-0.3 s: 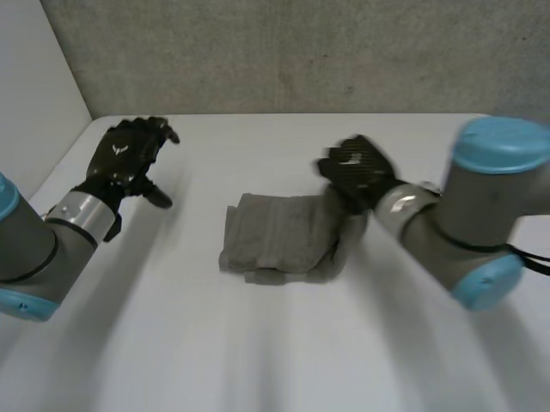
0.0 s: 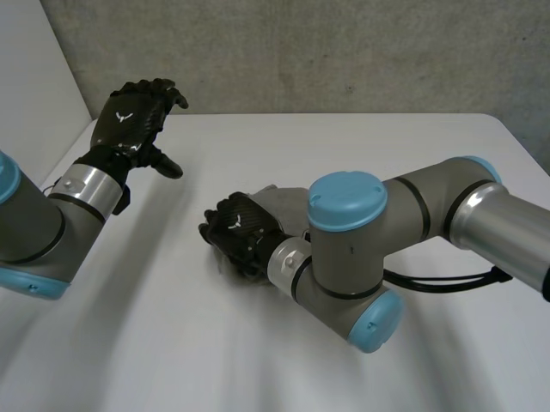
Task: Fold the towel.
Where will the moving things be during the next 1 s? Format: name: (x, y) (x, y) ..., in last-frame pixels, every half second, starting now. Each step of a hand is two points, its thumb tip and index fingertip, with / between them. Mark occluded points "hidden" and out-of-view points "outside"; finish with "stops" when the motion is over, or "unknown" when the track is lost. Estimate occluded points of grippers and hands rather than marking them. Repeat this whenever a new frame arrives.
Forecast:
left robot hand: (179, 174)/(186, 106) (232, 229)/(238, 170) (225, 253)/(237, 196)
right robot hand: (241, 270)/(207, 240) (321, 256)/(296, 188) (321, 261)/(299, 195)

